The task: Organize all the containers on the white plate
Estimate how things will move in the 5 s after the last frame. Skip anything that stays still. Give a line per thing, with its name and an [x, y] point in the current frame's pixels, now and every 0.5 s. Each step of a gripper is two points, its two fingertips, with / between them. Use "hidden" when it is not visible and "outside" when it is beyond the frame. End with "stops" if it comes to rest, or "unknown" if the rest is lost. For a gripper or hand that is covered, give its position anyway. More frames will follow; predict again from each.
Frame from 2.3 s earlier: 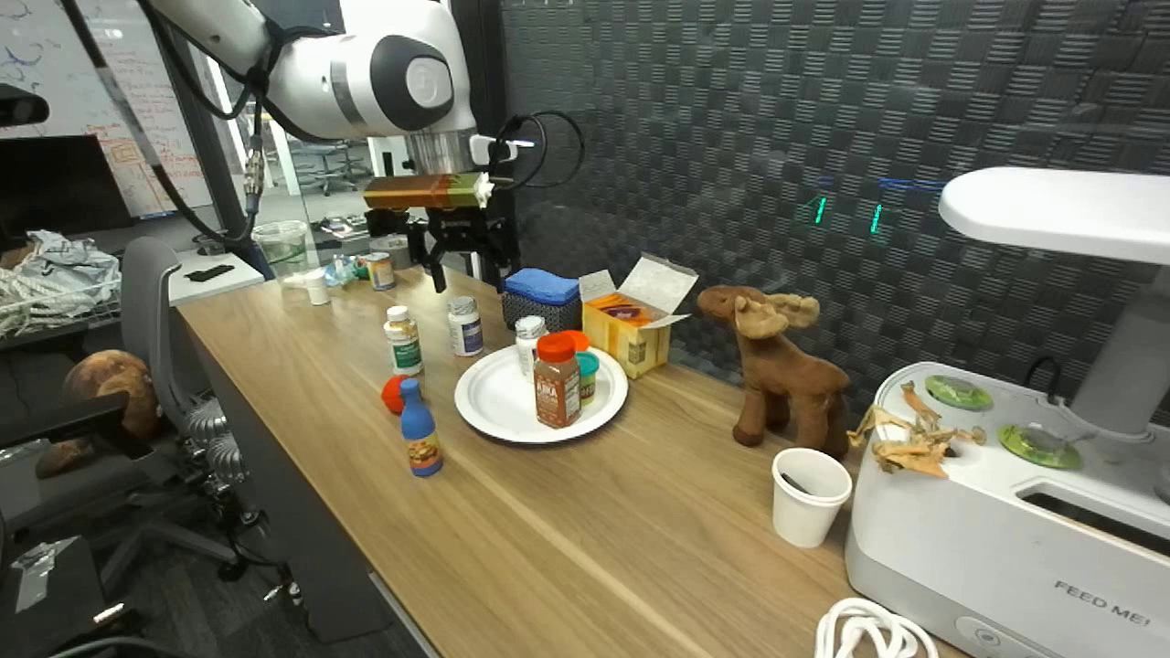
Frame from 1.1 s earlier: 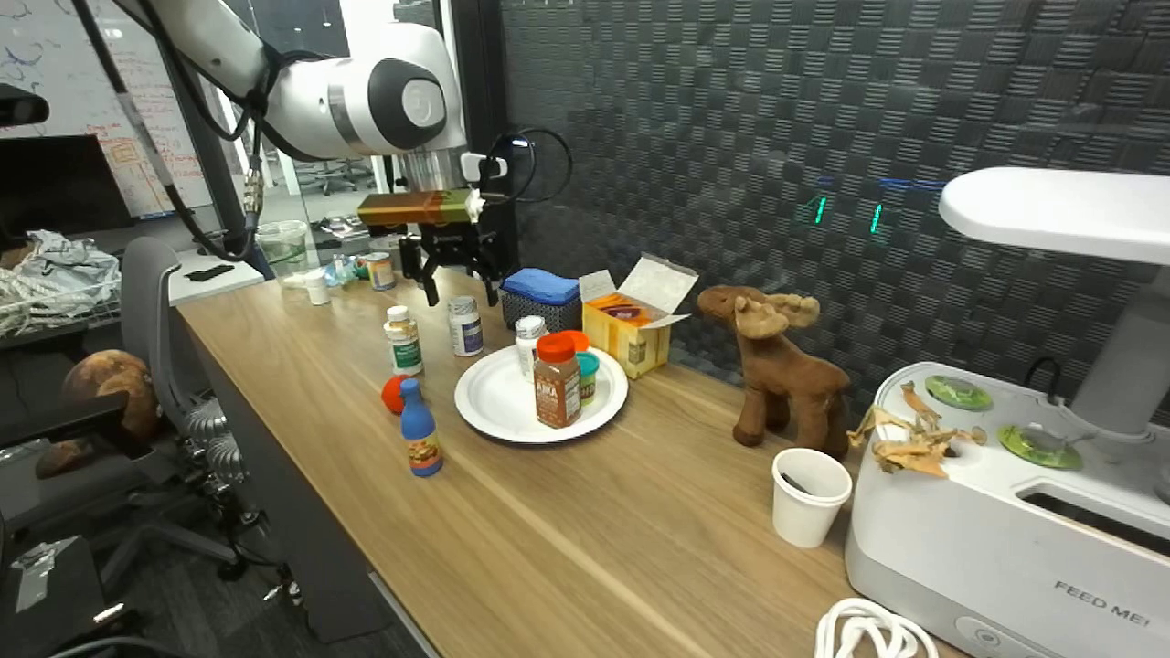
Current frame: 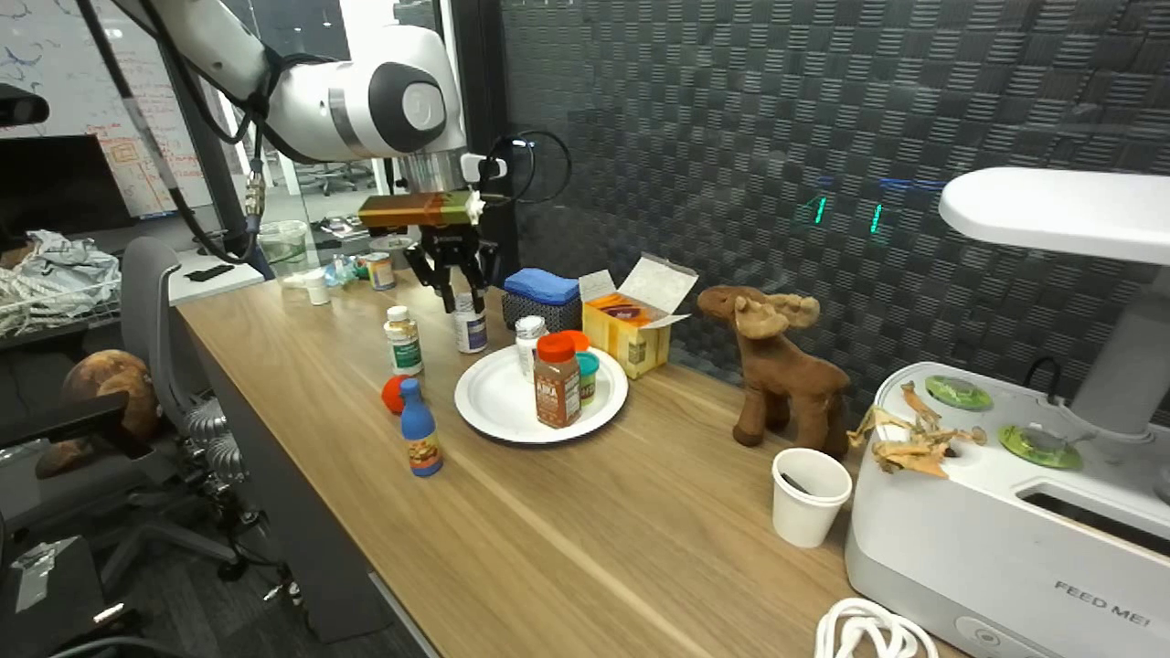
white bottle with blue label: [470, 324] [487, 279] [490, 256] [482, 289] [491, 326] [514, 356] [524, 366] [530, 361] [536, 364] stops
gripper: [479, 310]/[454, 311] [498, 260]/[473, 261] [499, 233]/[471, 236] [484, 269]/[455, 271] [499, 316]/[469, 315] [526, 350]/[497, 348] [536, 350]/[507, 348] [541, 350]/[513, 348] [549, 352]/[520, 352] [569, 333]/[509, 334] [573, 255]/[511, 263]

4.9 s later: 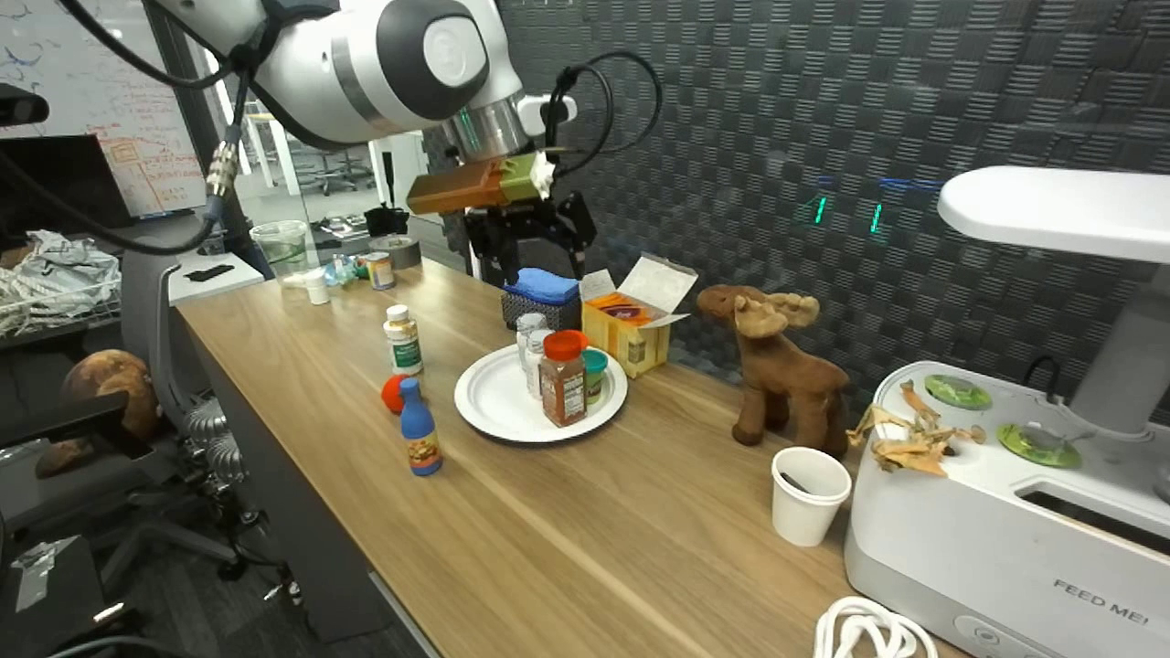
pill bottle with green label: [404, 342] [404, 342] [404, 342] [404, 342] [404, 342] [404, 342] [404, 342] [403, 340] [422, 308] [448, 299] [477, 322]
gripper: [579, 279]/[517, 285] [512, 240]/[450, 245] [421, 263]/[361, 265] [405, 296]/[344, 294] [407, 299]/[345, 296] [414, 311]/[352, 305] [416, 319]/[365, 313] [405, 318]/[385, 316] [417, 296]/[397, 294] [449, 264]/[429, 263] [483, 303]/[462, 302]

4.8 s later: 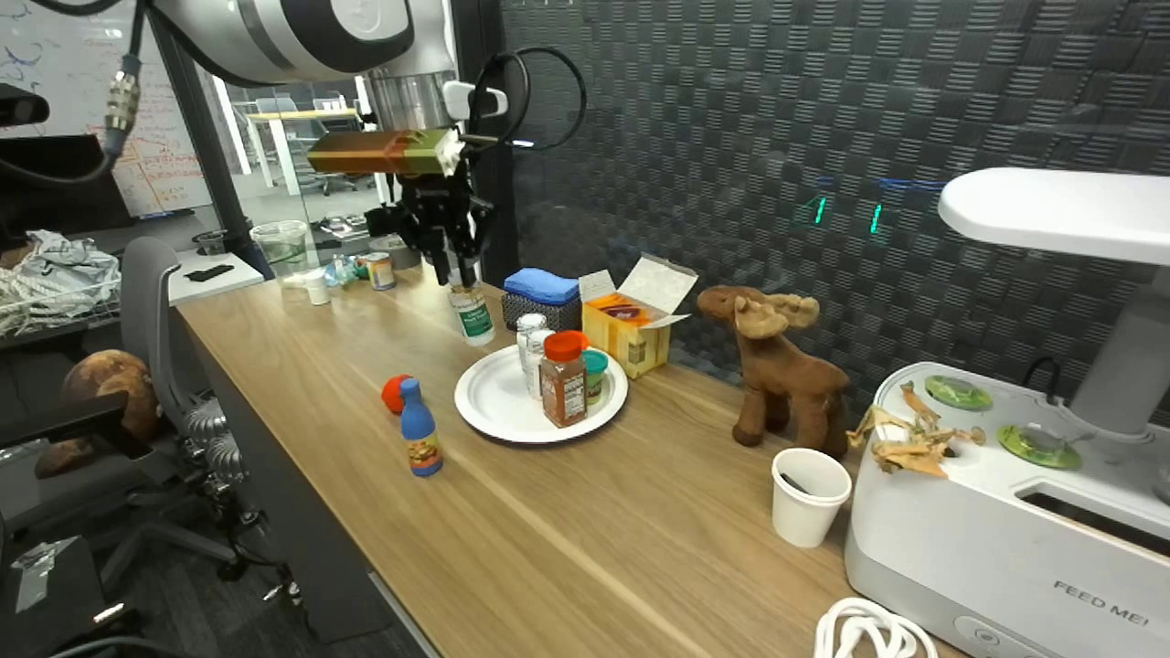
pill bottle with green label: [470, 311] [489, 339] [508, 367] [515, 382] stops
gripper: [469, 283]/[449, 282] [502, 331]/[481, 328] [515, 353]/[494, 349] [514, 356]/[494, 351] [510, 367]/[491, 360] [522, 364]/[479, 350] [527, 334]/[466, 318] [469, 351]/[411, 332] [406, 350]/[346, 340] [401, 386]/[337, 379] [426, 385]/[360, 380]

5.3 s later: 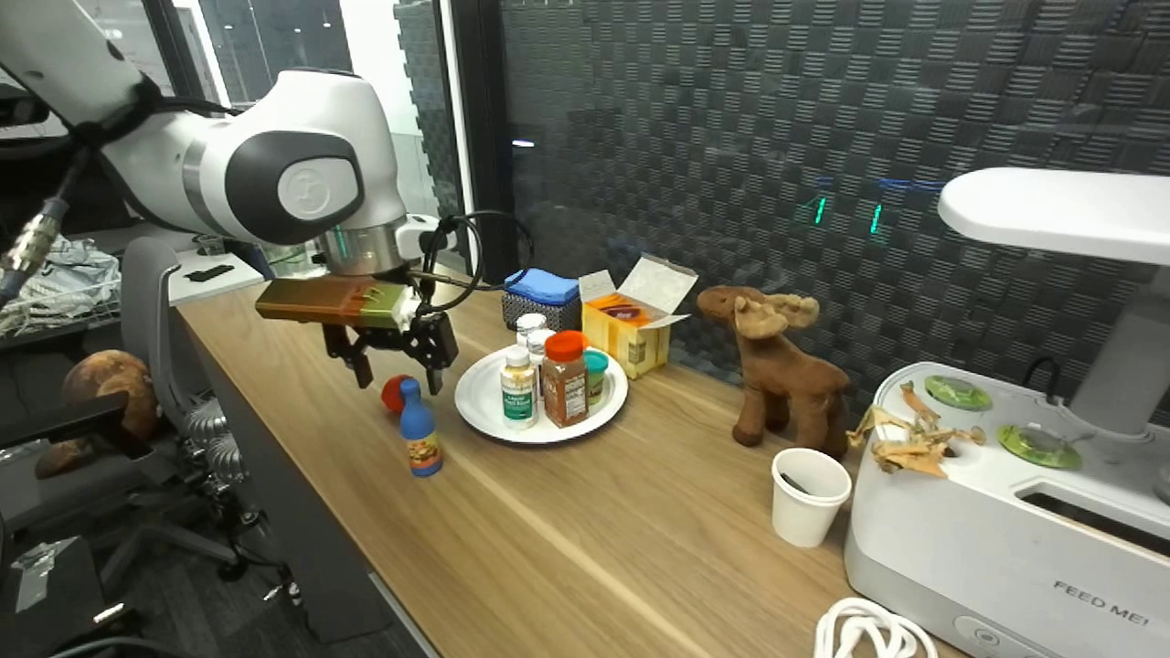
red toy strawberry: [400, 395] [406, 392] [419, 385] [426, 382] [426, 382] [426, 382] [426, 382] [426, 382] [426, 382] [432, 381] [442, 381]
gripper: [434, 389]/[368, 384] [430, 397]/[387, 393] [429, 382]/[402, 380] [419, 375]/[414, 375] [430, 377]/[386, 374] [441, 373]/[376, 370] [446, 384]/[381, 381] [450, 383]/[386, 380] [459, 376]/[395, 376] [466, 376]/[417, 378] [471, 377]/[427, 381]

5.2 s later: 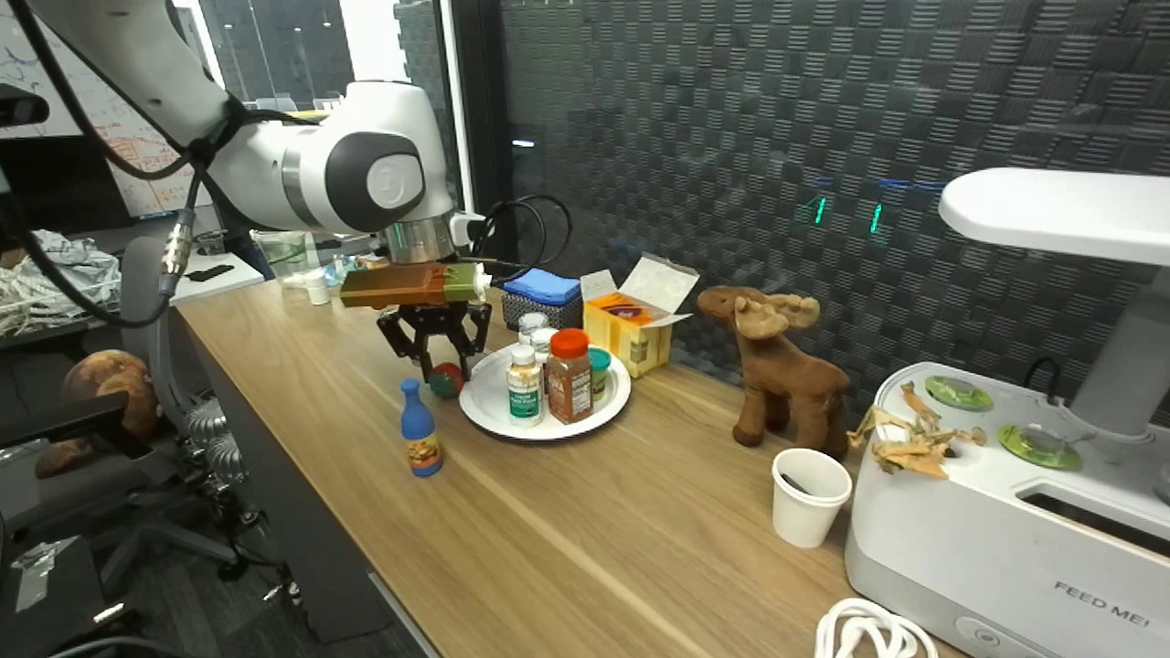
red toy strawberry: [446, 380] [440, 361] [452, 348] [477, 357] [490, 366] [492, 387] stops
gripper: [465, 376]/[432, 379] [456, 356]/[423, 359] [469, 343]/[436, 347] [495, 351]/[463, 357] [507, 337]/[459, 346] [506, 311]/[444, 322] [486, 309]/[424, 311] [417, 360]/[366, 343] [388, 398]/[344, 364] [417, 400]/[373, 365] [415, 413]/[384, 388]

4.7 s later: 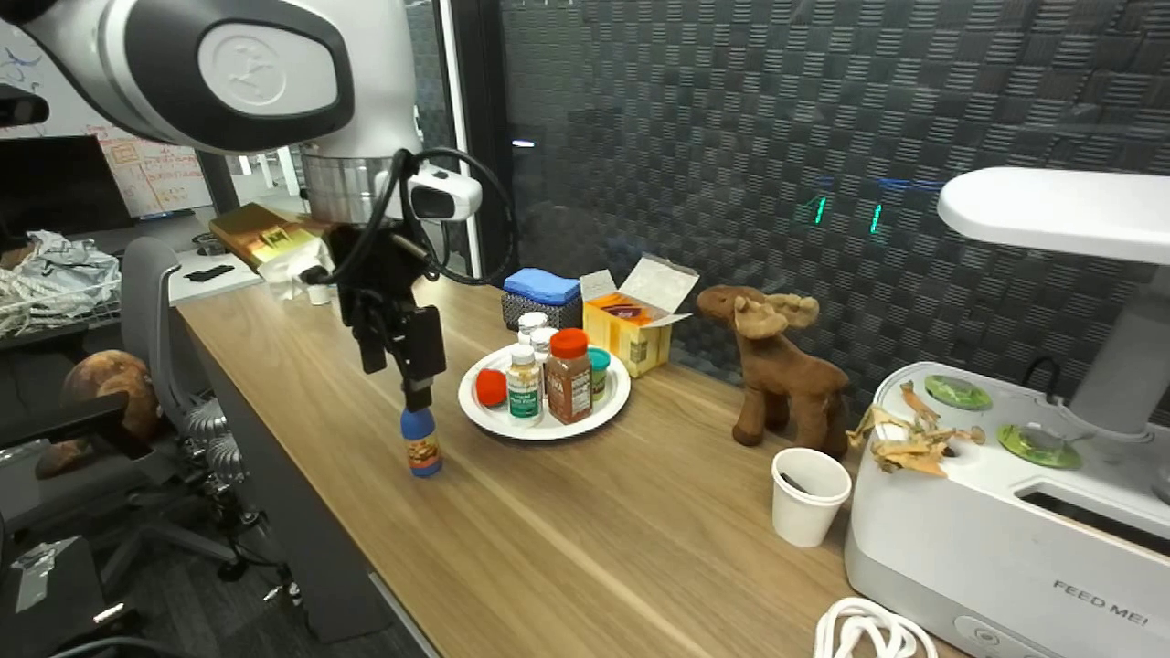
blue toy sauce bottle: [420, 431] [421, 431] [430, 423] [439, 355] [452, 332] [465, 322] [474, 325] [489, 339] [493, 343] stops
gripper: [419, 405]/[377, 372] [413, 414]/[394, 398] [420, 402]/[409, 395] [432, 340]/[421, 336] [445, 286]/[432, 284] [460, 302]/[447, 300] [472, 303]/[459, 302] [487, 318]/[474, 317] [496, 326]/[483, 325] [503, 332]/[478, 332] [521, 322]/[462, 319]

